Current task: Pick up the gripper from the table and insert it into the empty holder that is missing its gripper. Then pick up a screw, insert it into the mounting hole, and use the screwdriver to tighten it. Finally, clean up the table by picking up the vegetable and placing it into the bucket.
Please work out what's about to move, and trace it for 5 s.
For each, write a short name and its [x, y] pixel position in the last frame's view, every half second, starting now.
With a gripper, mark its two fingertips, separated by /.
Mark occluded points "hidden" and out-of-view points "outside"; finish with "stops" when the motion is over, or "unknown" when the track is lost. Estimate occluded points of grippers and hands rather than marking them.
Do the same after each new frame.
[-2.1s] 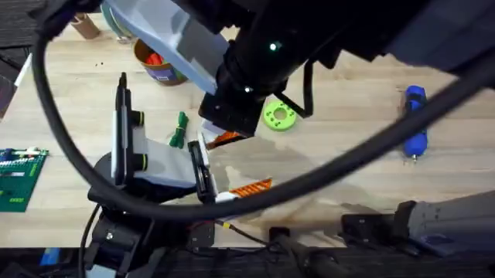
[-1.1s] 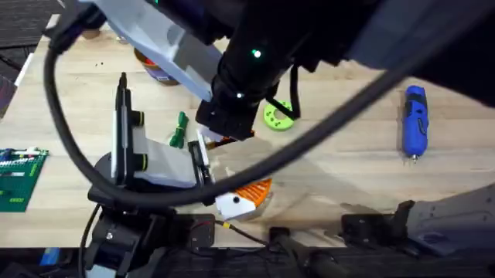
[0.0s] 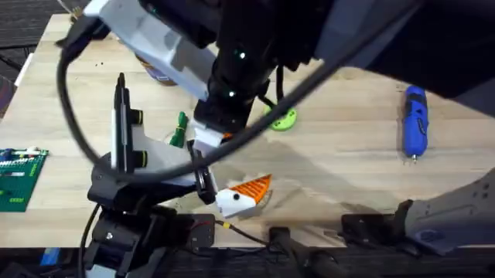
small black screw: hidden [215, 130] [218, 140] [221, 149] stops
left gripper: [253, 130]/[271, 175] [253, 131]/[271, 175] [257, 140]/[267, 165] [261, 149]/[263, 155] stops
right gripper: [209, 122]/[213, 142] [222, 62]/[224, 93] [305, 40]/[335, 63] [389, 18]/[446, 34] [427, 55]/[476, 71] [418, 82]/[460, 96] [406, 86]/[446, 93] [402, 96]/[440, 103] [395, 106]/[430, 112] [395, 108]/[428, 114] [398, 110]/[428, 114]

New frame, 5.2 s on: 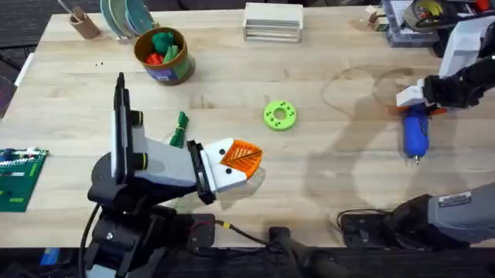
blue electric screwdriver: [415, 123] [415, 122] [413, 120] [418, 114] [428, 105] [458, 79] [438, 54] [374, 46] [303, 49] [233, 52] [215, 60]
right gripper: [399, 110]/[428, 114] [401, 110]/[426, 114] [401, 108]/[425, 113] [409, 100]/[432, 106] [420, 88]/[443, 95] [458, 45]/[480, 57] [445, 15]/[467, 29] [377, 14]/[395, 22] [295, 28]/[306, 23] [214, 42]/[218, 24] [194, 62]/[197, 43]

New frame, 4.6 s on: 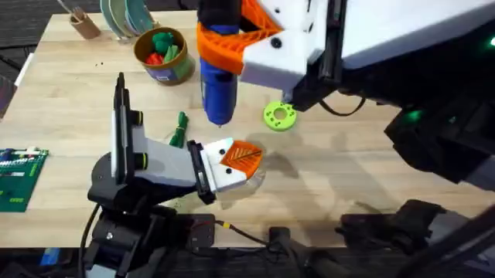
blue electric screwdriver: [219, 53] [214, 62] [209, 70] [206, 72] [204, 73] [201, 73] stops
right gripper: [198, 45]/[200, 25] [193, 67]/[196, 48] [190, 77]/[192, 61] [188, 79]/[190, 64] [185, 79]/[187, 64] [183, 79]/[185, 64] stops

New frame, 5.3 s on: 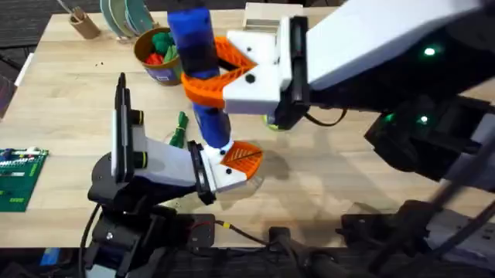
blue electric screwdriver: [200, 76] [246, 46] hidden hidden hidden hidden [348, 71] stops
small black screw: [222, 152] [222, 152] [222, 152] [222, 152] [221, 151] [219, 143] [218, 139] hidden hidden hidden hidden
left gripper: [261, 151]/[262, 153] [261, 151]/[262, 153] [261, 151]/[262, 153] [261, 151]/[262, 153] [261, 150]/[263, 154] [259, 144]/[266, 162] [248, 138]/[262, 161] [204, 122]/[236, 137] [161, 107]/[210, 114] [155, 115]/[204, 118] [145, 118]/[194, 121]
right gripper: [183, 81]/[185, 66] [227, 45]/[229, 26] [270, 58]/[273, 40] [314, 70]/[317, 54] [339, 83]/[345, 58] [333, 83]/[344, 54] [322, 69]/[331, 52] [330, 73]/[340, 53] [337, 76]/[348, 53] [337, 87]/[350, 66] [337, 89]/[350, 68]

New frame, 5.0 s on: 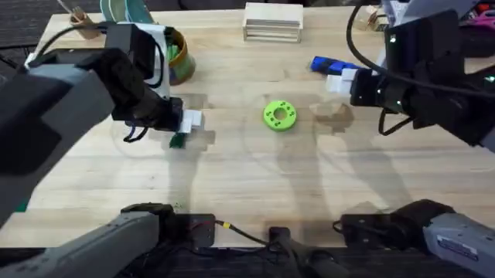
green toy vegetable bundle: [179, 131] [179, 131] [179, 131] [179, 131] [179, 131] [179, 131] [183, 131] [177, 97] [159, 38] [151, 46] [151, 51]
left gripper: [145, 118]/[194, 121] [148, 134]/[199, 137] [164, 135]/[188, 137] [158, 132]/[194, 135] [160, 131]/[196, 129] [168, 130]/[192, 125] [176, 129]/[188, 125] [172, 93]/[179, 92] [154, 34]/[161, 32] [142, 44]/[157, 40] [120, 47]/[169, 36]

